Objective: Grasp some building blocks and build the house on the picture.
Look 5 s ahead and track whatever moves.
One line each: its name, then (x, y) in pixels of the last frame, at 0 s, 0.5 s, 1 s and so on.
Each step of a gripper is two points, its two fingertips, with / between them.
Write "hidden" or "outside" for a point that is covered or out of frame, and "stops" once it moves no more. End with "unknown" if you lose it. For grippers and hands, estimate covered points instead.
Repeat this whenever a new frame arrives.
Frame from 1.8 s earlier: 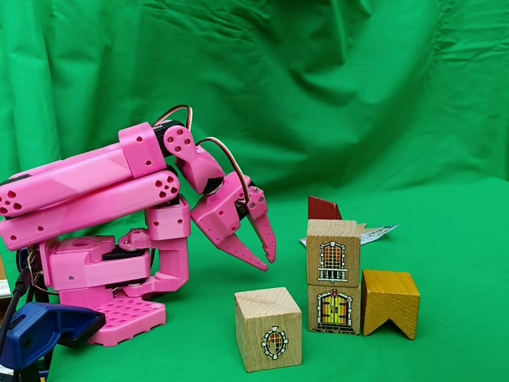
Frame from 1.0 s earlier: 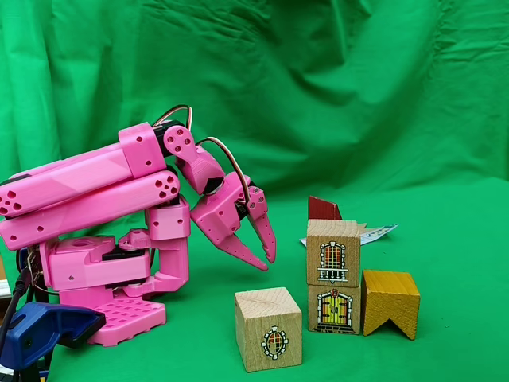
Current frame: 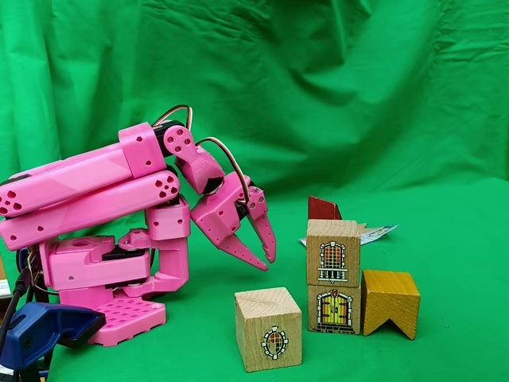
pink robot gripper: (266, 269)/(272, 262) (266, 269)/(272, 262) (278, 226)/(282, 219) (287, 192)/(289, 184) (295, 180)/(295, 174) (302, 185)/(300, 179) (300, 196)/(297, 192) (277, 225)/(275, 220) (270, 242)/(268, 236) (272, 245)/(270, 239) (270, 255)/(267, 248)

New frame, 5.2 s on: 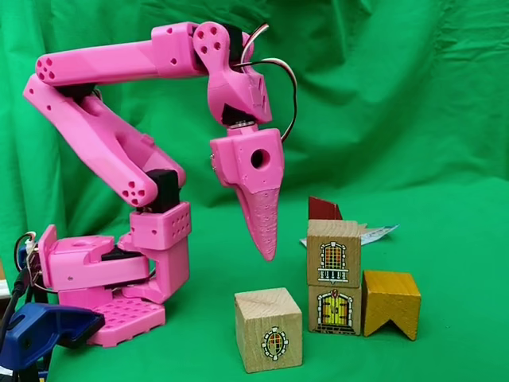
wooden cube with oval window: (269, 329) (269, 329) (269, 329) (269, 329) (269, 329) (269, 329) (269, 329) (269, 329) (269, 329) (270, 329) (278, 323)
pink robot gripper: (269, 260)/(265, 254) (259, 273)/(252, 263) (252, 287)/(239, 268) (273, 296)/(259, 278) (279, 303)/(265, 284) (276, 311)/(262, 289) (276, 326)/(262, 302) (275, 342)/(262, 315) (274, 351)/(262, 324) (273, 351)/(263, 326) (280, 342)/(269, 318)

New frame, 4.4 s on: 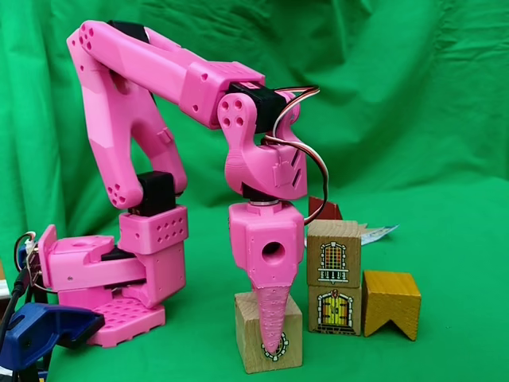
wooden cube with oval window: (269, 330) (276, 324) (283, 318) (295, 302) (313, 264) (321, 231) (322, 200) (324, 184) (326, 183) (326, 187) (325, 190)
pink robot gripper: (271, 353)/(262, 328) (278, 344)/(268, 320) (285, 335)/(274, 312) (297, 314)/(284, 294) (313, 269)/(298, 254) (319, 235)/(305, 222) (318, 206)/(308, 196) (321, 192)/(313, 183) (322, 191)/(316, 183) (322, 195)/(316, 186) (321, 198)/(316, 189)

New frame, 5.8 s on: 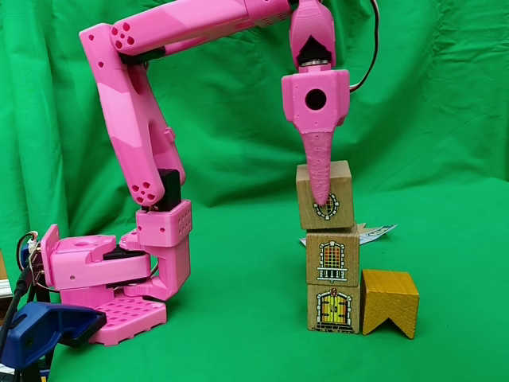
wooden cube with oval window: (325, 195) (327, 197) (327, 198) (328, 200) (328, 201) (333, 203) stops
pink robot gripper: (321, 205)/(316, 194) (323, 206)/(318, 196) (324, 208)/(319, 197) (324, 209)/(319, 198) (324, 210)/(320, 199) (329, 210)/(322, 195) (344, 190)/(329, 177) (363, 158)/(339, 150) (382, 126)/(349, 123) (374, 140)/(338, 138) (360, 165)/(320, 164)

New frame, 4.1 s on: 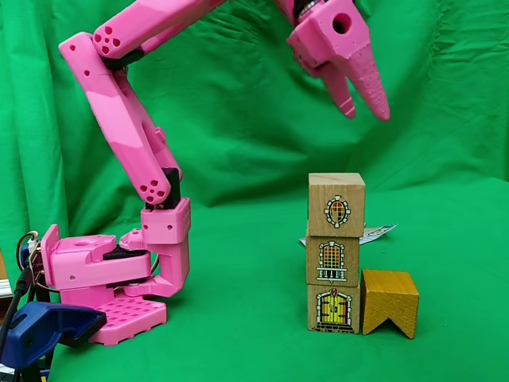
pink robot gripper: (386, 119)/(352, 118) (372, 145)/(334, 144) (358, 170)/(317, 169) (344, 196)/(299, 195) (345, 205)/(301, 204) (347, 215)/(303, 214) (348, 223)/(305, 221) (348, 223)/(309, 222) (348, 223)/(312, 222) (344, 228)/(312, 227) (339, 234)/(305, 232)

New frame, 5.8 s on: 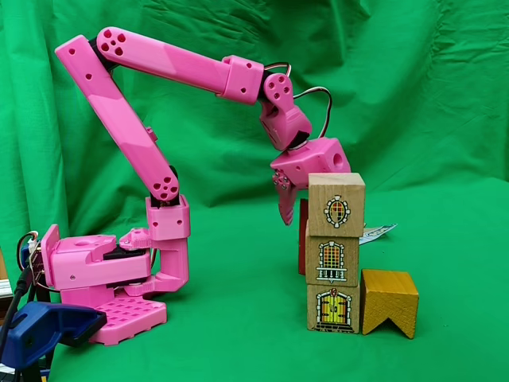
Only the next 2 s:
pink robot gripper: (345, 231)/(287, 224) (353, 229)/(294, 224) (350, 233)/(294, 228) (340, 240)/(287, 232) (340, 240)/(287, 232)

